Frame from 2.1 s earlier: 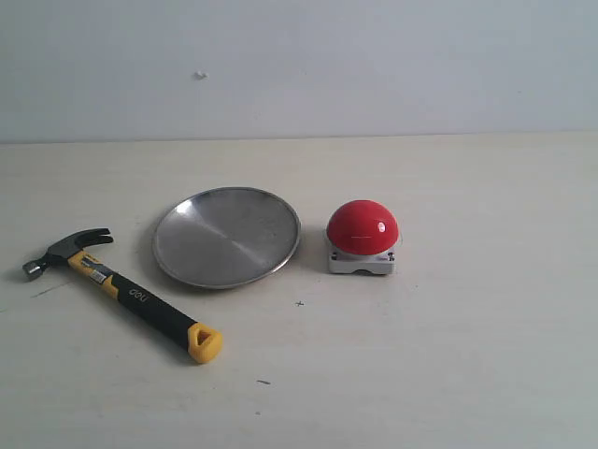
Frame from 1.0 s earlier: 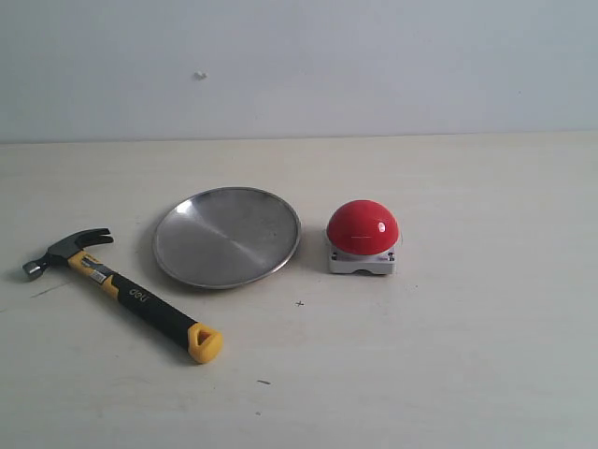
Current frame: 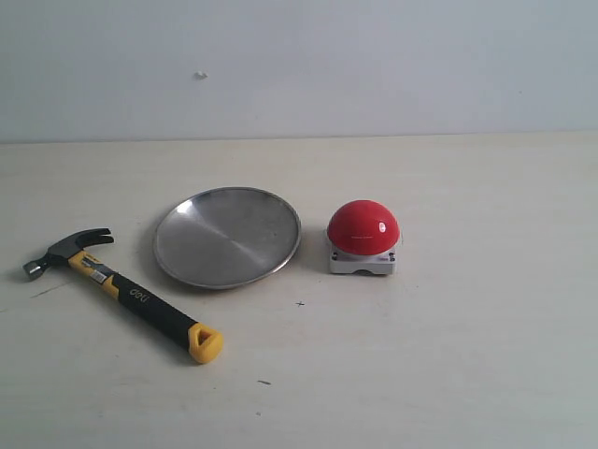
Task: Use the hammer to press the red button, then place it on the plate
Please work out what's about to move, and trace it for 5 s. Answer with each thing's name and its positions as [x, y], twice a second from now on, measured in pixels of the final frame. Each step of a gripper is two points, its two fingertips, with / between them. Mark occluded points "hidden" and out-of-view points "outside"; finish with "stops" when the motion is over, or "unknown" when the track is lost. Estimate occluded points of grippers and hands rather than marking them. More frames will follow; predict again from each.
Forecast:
robot's right gripper: outside [580, 161]/[592, 160] [322, 227]/[332, 223] [291, 286]/[300, 280] [200, 330]/[226, 307] [124, 312]/[164, 283] [132, 325]/[171, 296] [100, 298]/[138, 264] [80, 286]/[116, 253] [85, 284]/[108, 261] [102, 274]/[102, 273]

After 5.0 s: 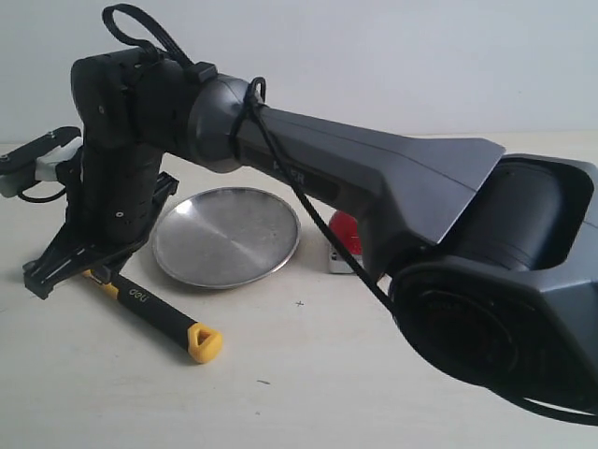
robot's right gripper: [102, 274]/[102, 273] [111, 270]/[111, 270] [66, 195]/[66, 194] [225, 213]/[225, 213] [466, 295]/[466, 295] [573, 259]/[573, 259] outside outside outside stops

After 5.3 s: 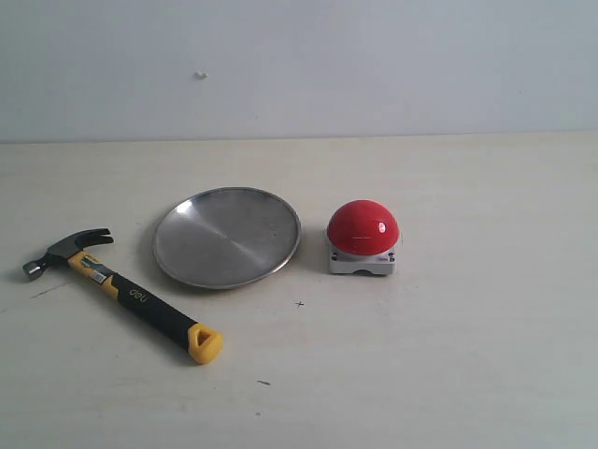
robot's left gripper: outside outside outside outside [114, 220]/[115, 220] [137, 160]/[137, 160] [120, 191]/[120, 190] [37, 159]/[38, 159] [125, 169]/[125, 169] [200, 203]/[200, 202] [101, 238]/[101, 238]

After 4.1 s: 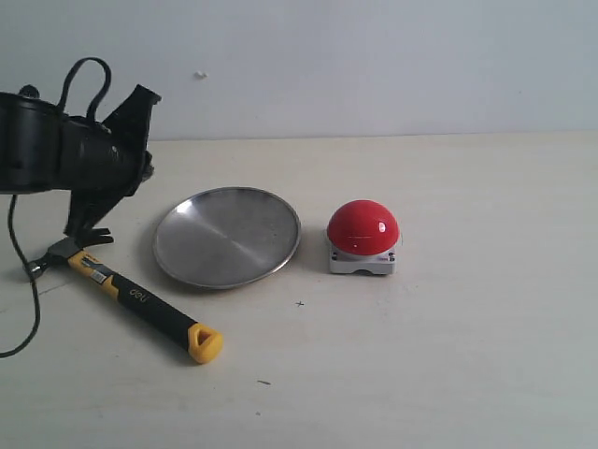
robot's left gripper: [150, 170]/[150, 170] [190, 229]/[190, 229] [100, 221]/[101, 221] [99, 256]/[99, 255] [51, 285]/[86, 262] [45, 291]/[64, 276] [72, 283]/[100, 253] [76, 289]/[103, 259] [75, 297]/[100, 266] [70, 292]/[87, 273] [68, 292]/[87, 275]

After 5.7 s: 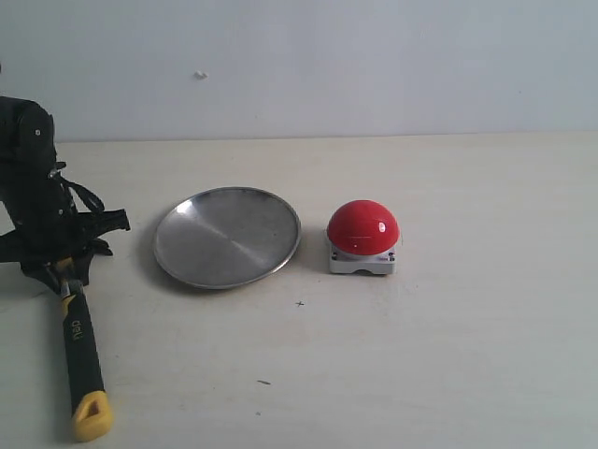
black and yellow claw hammer: [77, 330] [75, 331] [74, 332] [71, 333] [62, 333] [52, 333] [46, 335] [40, 340] [29, 339] [23, 327] [31, 314]
robot's left gripper: [60, 291]/[86, 282] [59, 291]/[86, 283] [58, 291]/[85, 283] [58, 291]/[85, 283] [51, 287]/[78, 281] [49, 286]/[77, 282] [49, 285]/[77, 282] [58, 286]/[85, 285] [50, 287]/[77, 286] [61, 284]/[87, 283] [64, 260]/[88, 255]

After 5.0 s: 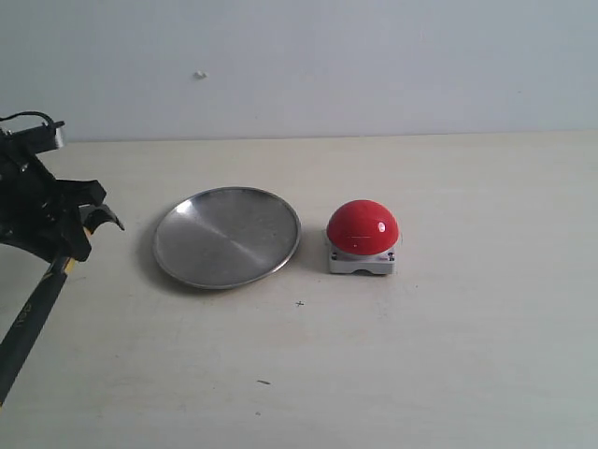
black and yellow claw hammer: [31, 314] [50, 311] [106, 309] [175, 304] [205, 296] [210, 287] [215, 280] [218, 276] [221, 273] stops
robot's left gripper: [64, 260]/[88, 255] [79, 264]/[102, 258] [131, 232]/[148, 221] [207, 224]/[222, 211] [220, 213]/[234, 200] [223, 200]/[237, 187] [223, 200]/[237, 187] [225, 195]/[238, 181] stops
robot's right gripper: outside outside outside outside outside outside outside outside [439, 248]/[440, 248] [445, 213]/[446, 213] [534, 175]/[535, 175]

